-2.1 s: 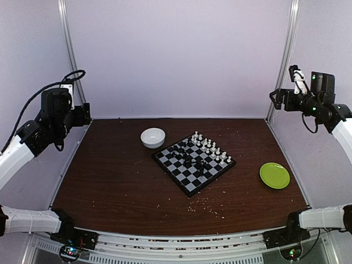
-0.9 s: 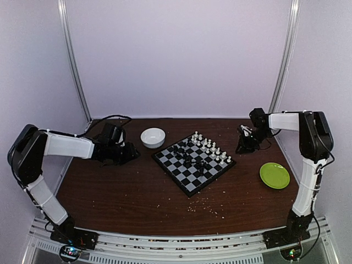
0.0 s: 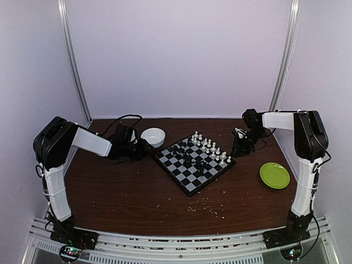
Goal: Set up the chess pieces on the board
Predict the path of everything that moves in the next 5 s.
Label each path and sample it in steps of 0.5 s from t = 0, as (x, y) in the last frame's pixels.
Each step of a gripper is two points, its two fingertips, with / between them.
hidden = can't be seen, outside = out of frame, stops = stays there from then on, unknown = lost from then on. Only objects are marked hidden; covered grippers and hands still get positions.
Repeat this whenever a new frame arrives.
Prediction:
chessboard: (194, 163) (194, 163) (193, 164) (192, 165) (191, 166) (191, 166) (190, 167) (188, 172) (184, 180) (181, 184) (179, 187)
short black chess piece: (189, 142) (189, 142) (189, 143) (189, 144) (189, 145) (189, 145) (189, 146) (188, 151) (186, 158) (185, 162) (184, 165)
tall black chess piece: (201, 171) (201, 171) (200, 172) (196, 174) (194, 177) (194, 177) (192, 178) (187, 183) (179, 193) (174, 198) (171, 201)
black chess pawn: (199, 168) (199, 168) (198, 169) (195, 171) (193, 173) (193, 173) (192, 175) (188, 180) (180, 189) (175, 195) (173, 198)
left gripper: (153, 151)/(151, 146) (156, 149)/(154, 146) (157, 150)/(155, 146) (158, 152)/(156, 149) (156, 153)/(155, 149) (157, 152)/(155, 149) (156, 153)/(154, 149) (152, 156)/(151, 152) (149, 159)/(148, 155) (148, 161)/(147, 157) (147, 162)/(146, 158)
right gripper: (232, 155)/(235, 157) (231, 158)/(234, 160) (229, 160)/(233, 162) (228, 163)/(231, 166) (228, 167)/(231, 169) (228, 167)/(231, 169) (227, 169)/(230, 171) (225, 176)/(229, 179) (222, 187)/(225, 190) (218, 195)/(222, 198) (215, 200)/(219, 202)

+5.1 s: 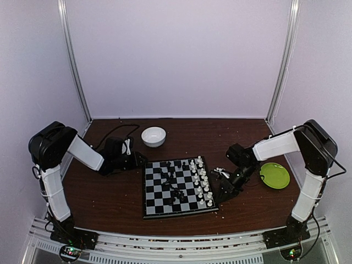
left gripper: (147, 162)/(146, 158) (144, 154)/(143, 150) (143, 146)/(142, 141) (168, 131)/(169, 126) (180, 151)/(184, 148) (181, 164)/(187, 161) (182, 167)/(189, 165) stops
right gripper: (215, 200)/(218, 203) (227, 176)/(229, 179) (239, 152)/(241, 156) (257, 138)/(259, 142) (255, 144)/(257, 147) (254, 146)/(256, 149) (252, 147)/(255, 150) (252, 147)/(254, 151) stops

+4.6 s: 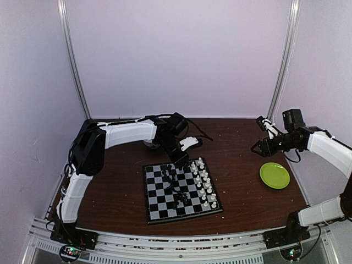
short black chess piece: (185, 167) (185, 167) (185, 167) (185, 167) (185, 167) (171, 164) (152, 163) (148, 163) (149, 165) (150, 167) (150, 168)
left gripper: (183, 168)/(188, 166) (183, 167)/(188, 165) (183, 166)/(187, 164) (183, 168)/(187, 166) (183, 167)/(187, 165) (169, 165)/(174, 163) (150, 163)/(154, 162) (146, 164)/(150, 162) (147, 166)/(151, 164) stops

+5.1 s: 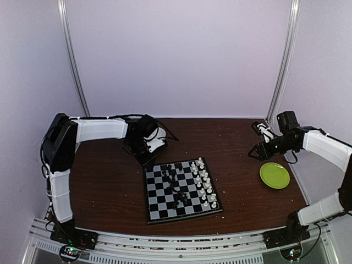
tall black chess piece: (174, 205) (174, 205) (174, 205) (174, 205) (174, 205) (172, 204) (162, 203) (152, 191) (150, 188) (151, 190) (151, 191)
left gripper: (147, 168)/(153, 166) (162, 156)/(170, 154) (171, 199)/(180, 196) (171, 203)/(179, 201) (171, 206)/(177, 204) (169, 205)/(174, 204) (160, 204)/(165, 202) (150, 192)/(154, 190) stops

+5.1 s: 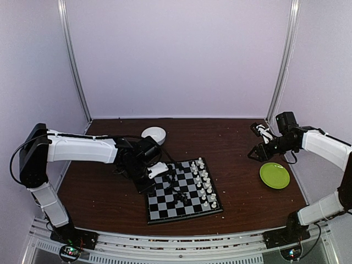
left gripper: (149, 192)/(153, 190) (148, 192)/(154, 190) (149, 190)/(155, 187) (154, 172)/(162, 168) (173, 200)/(181, 195) (175, 202)/(181, 198) (174, 205)/(180, 200) (174, 205)/(178, 202) (174, 205)/(178, 202) (162, 206)/(166, 203) (170, 183)/(173, 179)
right gripper: (247, 155)/(250, 158) (247, 155)/(250, 158) (247, 155)/(250, 158) (247, 154)/(249, 158) (249, 151)/(250, 155) (249, 151)/(250, 155) (249, 151)/(250, 155) (249, 151)/(250, 155) (249, 151)/(250, 155) (245, 148)/(247, 151) (213, 145)/(216, 148)

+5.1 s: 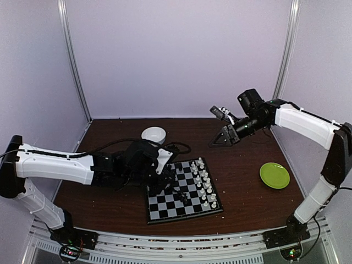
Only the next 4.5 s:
black chess pawn: hidden hidden (177, 168) (177, 168) (177, 169) (178, 168) (176, 159) (160, 170) (157, 187) (159, 191)
left gripper: (172, 179)/(174, 176) (175, 174)/(176, 170) (176, 171)/(177, 168) (176, 171)/(177, 168) (176, 172)/(177, 168) (167, 169)/(168, 162) (121, 142)/(126, 134) (105, 123)/(109, 118) (104, 125)/(107, 121) (104, 125)/(107, 121)
right gripper: (208, 144)/(211, 147) (191, 155)/(194, 159) (179, 162)/(182, 166) (176, 165)/(178, 168) (176, 167)/(179, 169) (177, 166)/(179, 168) (175, 156)/(177, 157) (158, 167)/(161, 169) (155, 185)/(159, 187) (156, 190)/(160, 191)

